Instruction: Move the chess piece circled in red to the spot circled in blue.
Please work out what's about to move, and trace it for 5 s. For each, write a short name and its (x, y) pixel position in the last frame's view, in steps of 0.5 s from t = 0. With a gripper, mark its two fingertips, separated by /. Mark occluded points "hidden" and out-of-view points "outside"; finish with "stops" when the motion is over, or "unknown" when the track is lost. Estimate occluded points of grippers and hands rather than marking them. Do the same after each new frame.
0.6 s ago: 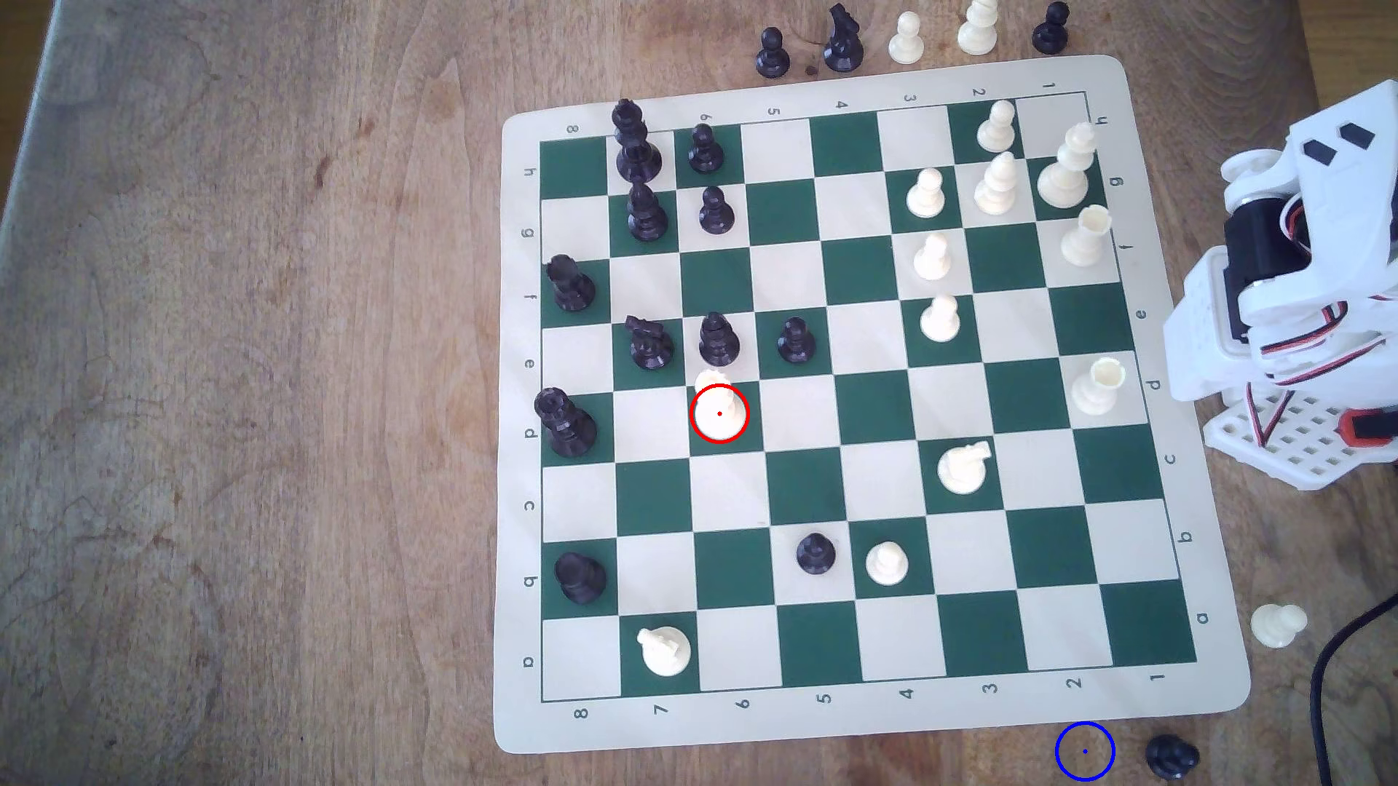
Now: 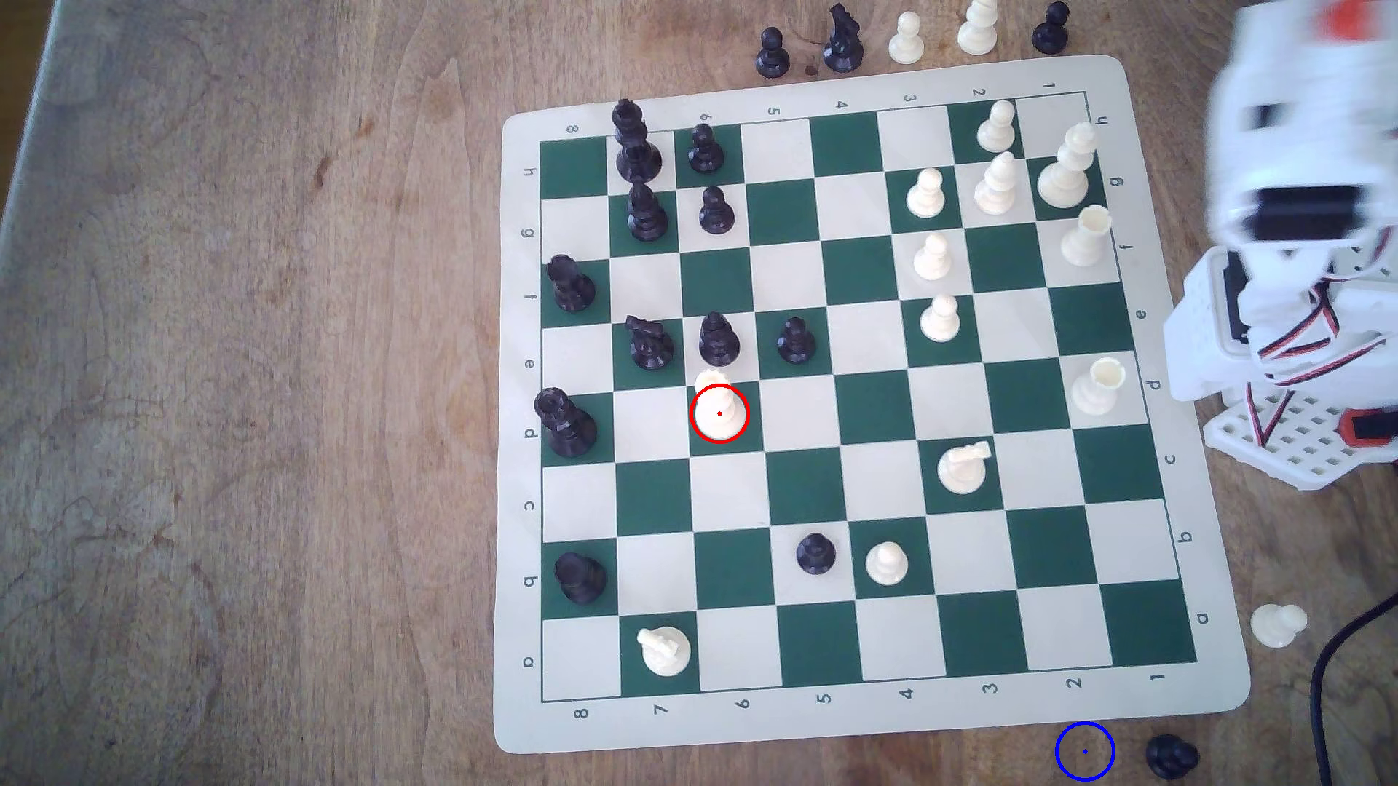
white chess queen: (719, 404) (719, 404) (719, 404) (719, 404) (719, 404) (719, 404) (719, 404) (719, 404) (752, 452) (929, 665) (1097, 753)
gripper: outside (854, 130)/(855, 130) (802, 298)/(797, 250) (767, 338)/(766, 282) (726, 380)/(728, 325) (719, 400)/(720, 346) (710, 409)/(711, 362) (703, 409)/(703, 382) (711, 407)/(710, 386) (991, 724)/(971, 703) outside/(1129, 777)

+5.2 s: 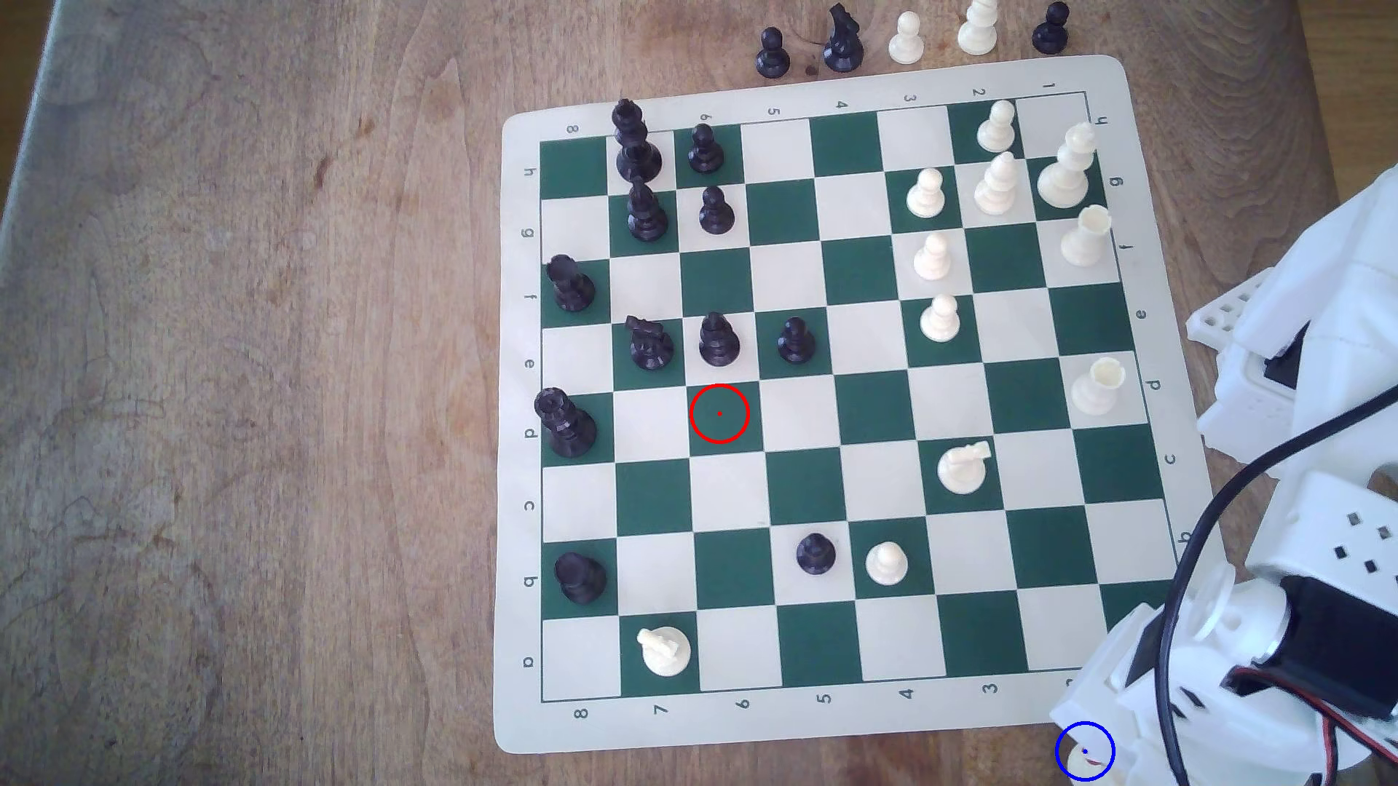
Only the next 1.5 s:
gripper: outside outside/(1079, 774) outside/(1080, 774) outside/(1093, 781)

